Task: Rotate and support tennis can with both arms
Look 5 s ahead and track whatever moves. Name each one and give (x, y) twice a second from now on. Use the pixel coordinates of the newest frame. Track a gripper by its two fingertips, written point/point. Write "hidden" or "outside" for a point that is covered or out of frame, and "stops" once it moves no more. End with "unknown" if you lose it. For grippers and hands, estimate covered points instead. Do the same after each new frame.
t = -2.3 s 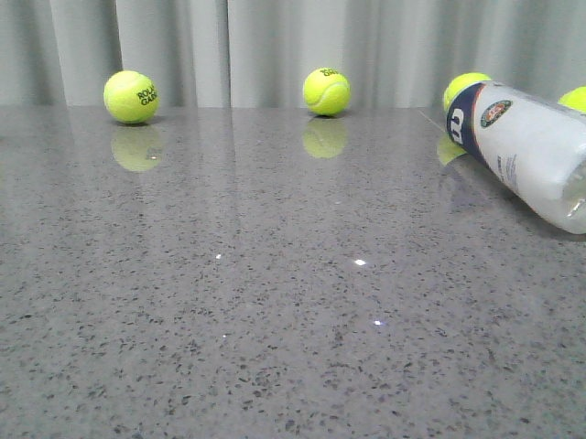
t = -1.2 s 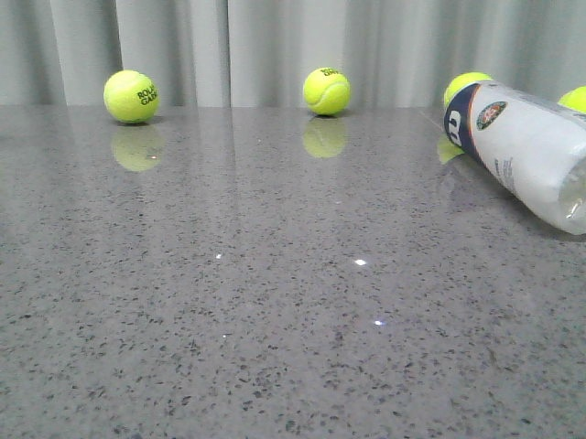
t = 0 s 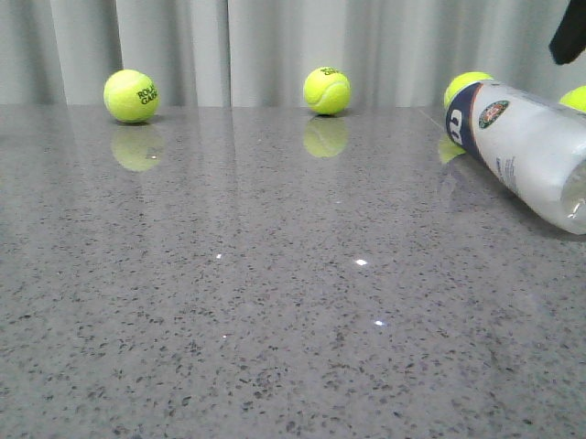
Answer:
white and blue Wilson tennis can: (524, 150) (524, 150) (485, 116) (424, 114) (399, 135) (396, 147) (393, 153) stops
robot's right gripper: (570, 38)/outside (491, 127)/(568, 148) (472, 104)/(528, 115) (400, 117)/(401, 91) (399, 159)/(384, 126) (401, 165)/(383, 126) (406, 141)/(388, 101) (437, 59)/(435, 56) outside outside outside

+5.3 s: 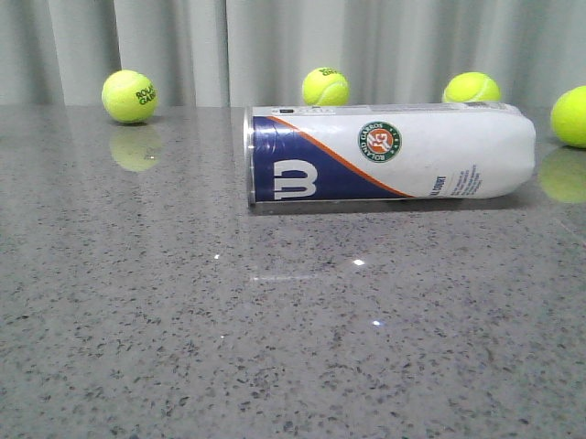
white and blue Wilson tennis can: (391, 152) (391, 152) (391, 152) (391, 152) (391, 152) (395, 147) (396, 121) (323, 88) (250, 55) (209, 44) (189, 48)
robot's left gripper: outside outside outside outside/(27, 79) (189, 122)/(233, 89) (309, 137)/(340, 89) (342, 84)/(345, 79) outside outside outside outside

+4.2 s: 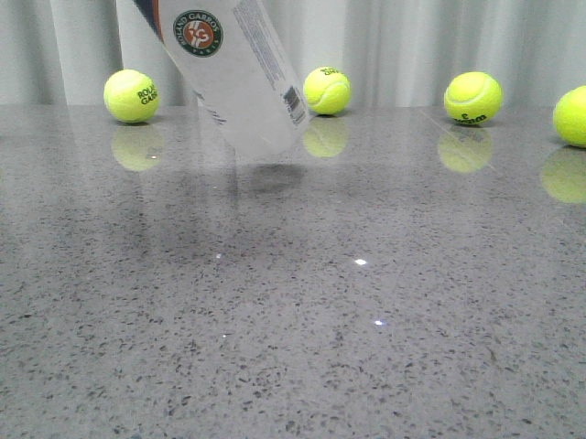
white and blue Wilson tennis can: (221, 41) (201, 45) (181, 49) (175, 49) (186, 51) stops

